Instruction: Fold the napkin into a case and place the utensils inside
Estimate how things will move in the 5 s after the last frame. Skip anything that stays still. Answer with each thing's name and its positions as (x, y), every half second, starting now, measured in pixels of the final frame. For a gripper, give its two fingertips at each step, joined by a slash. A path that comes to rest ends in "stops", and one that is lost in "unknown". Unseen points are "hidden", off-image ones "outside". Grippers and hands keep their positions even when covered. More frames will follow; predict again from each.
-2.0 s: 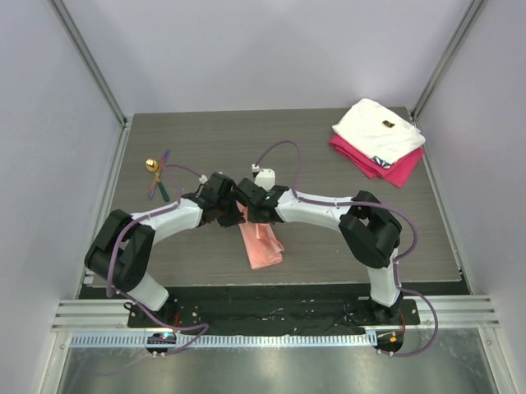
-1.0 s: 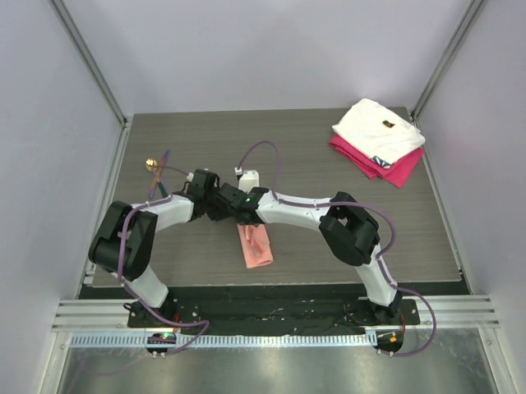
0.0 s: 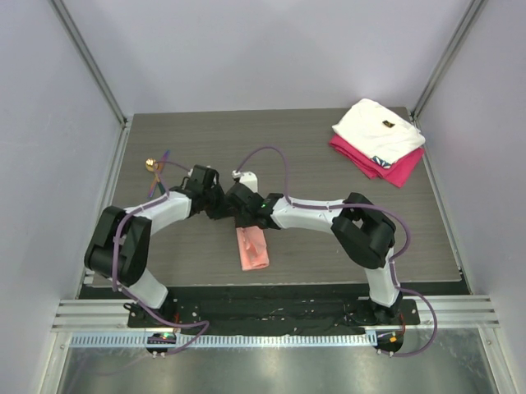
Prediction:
folded salmon-pink napkin: (251, 237) (247, 234) (243, 231) (240, 230) (240, 230) (241, 231) (241, 231) (239, 230) stops
robot's left gripper: (234, 213)/(234, 213) (231, 208)/(231, 208) (220, 202)/(220, 201) (219, 206)/(224, 202) (222, 204)/(234, 198) (225, 203)/(241, 197) (228, 206)/(244, 202) (231, 202)/(234, 201) (226, 205)/(227, 205) (228, 205)/(228, 205) (225, 199)/(232, 196)
robot's right gripper: (239, 220)/(246, 218) (233, 219)/(244, 216) (229, 216)/(240, 212) (224, 217)/(233, 214) (233, 222)/(242, 221) (232, 221)/(240, 220) (238, 223)/(246, 222) (240, 237)/(244, 237) (245, 245)/(249, 245) (242, 239)/(248, 237) (239, 235)/(245, 234)

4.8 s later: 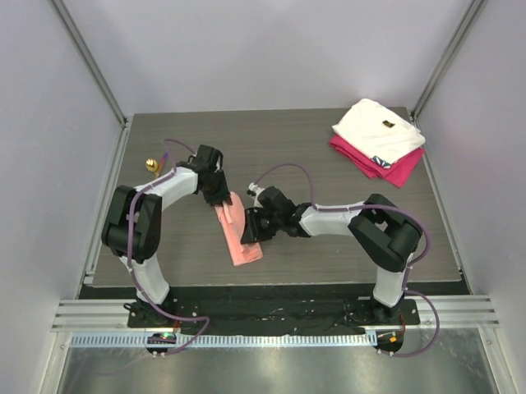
robot's left gripper: (226, 204)/(231, 202) (210, 195)/(220, 190) (200, 211)/(208, 206) (203, 212)/(209, 208) (202, 211)/(208, 207) (211, 209)/(221, 205) (220, 205)/(227, 204) (221, 210)/(229, 208) stops
robot's right gripper: (242, 242)/(247, 240) (233, 209)/(241, 208) (223, 200)/(236, 198) (222, 200)/(233, 199) (224, 199)/(230, 199) (230, 200)/(230, 200) (236, 202)/(237, 202) (239, 197)/(240, 197) stops

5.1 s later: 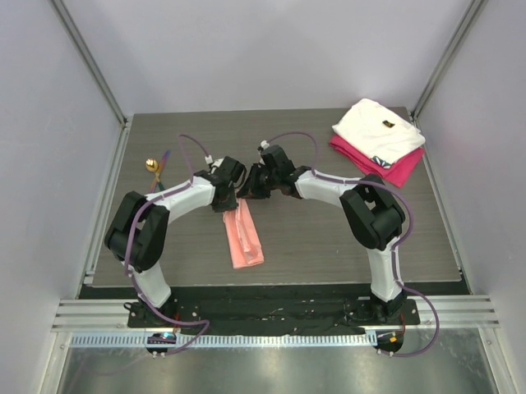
robot's left gripper: (224, 209)/(230, 208) (226, 208)/(228, 208) (224, 205)/(232, 204) (225, 206)/(231, 205) (228, 204)/(228, 204) (228, 205)/(228, 205) (229, 205)/(229, 205) (227, 208)/(227, 208) (219, 211)/(228, 208) (203, 215)/(204, 215) (214, 215)/(214, 215)
robot's right gripper: (239, 197)/(239, 197) (239, 197)/(239, 197) (239, 197)/(239, 197) (239, 198)/(239, 198) (239, 200)/(240, 200) (239, 209)/(239, 209) (234, 211)/(235, 212) (227, 206)/(227, 207) (226, 208)/(227, 209) (226, 214)/(228, 215) (222, 217)/(222, 217)

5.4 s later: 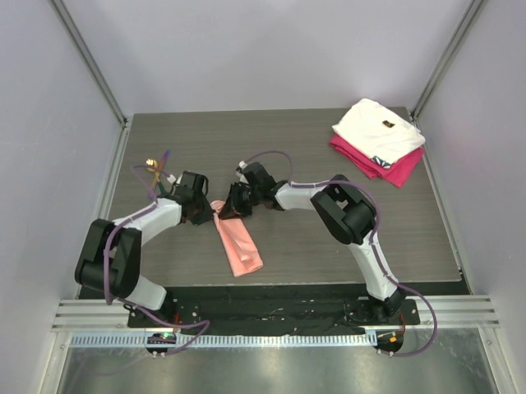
robot's left gripper: (211, 217)/(212, 217) (211, 213)/(217, 210) (209, 211)/(211, 211) (210, 213)/(211, 212) (216, 213)/(220, 212) (219, 214)/(222, 213) (224, 213)/(226, 212) (232, 212)/(233, 211) stops
robot's right gripper: (220, 218)/(222, 219) (223, 217)/(231, 219) (217, 207)/(224, 209) (220, 211)/(225, 212) (225, 210)/(225, 210) (231, 212)/(231, 212) (234, 211)/(234, 211) (239, 209)/(239, 209) stops

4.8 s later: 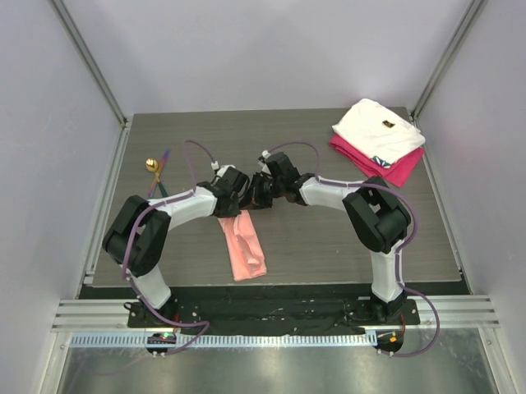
robot's right gripper: (239, 208)/(239, 208) (239, 209)/(239, 209) (236, 213)/(236, 213) (232, 218)/(232, 218) (232, 218)/(232, 218) (232, 218)/(232, 218) (233, 218)/(233, 218) (232, 218)/(233, 218) (228, 216)/(228, 217) (228, 213)/(228, 213) (229, 213)/(233, 216)

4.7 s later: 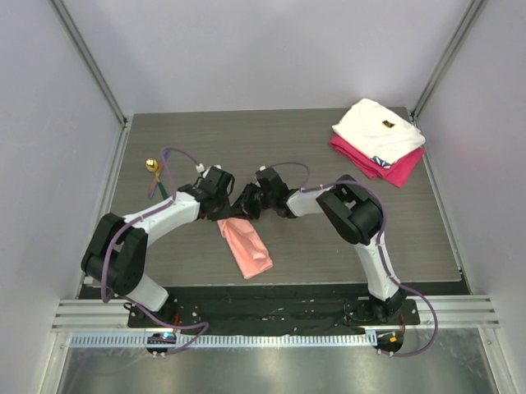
folded salmon-pink napkin: (245, 245) (248, 245) (250, 245) (250, 245) (250, 247) (246, 249) (239, 252) (234, 254) stops
robot's right gripper: (227, 212)/(230, 214) (230, 215)/(236, 218) (242, 222)/(251, 220) (241, 237)/(250, 231) (242, 236)/(250, 230) (242, 234)/(242, 234) (234, 236)/(234, 236) (227, 238)/(228, 237) (230, 226)/(235, 227) (227, 222)/(228, 222) (224, 225)/(224, 225)

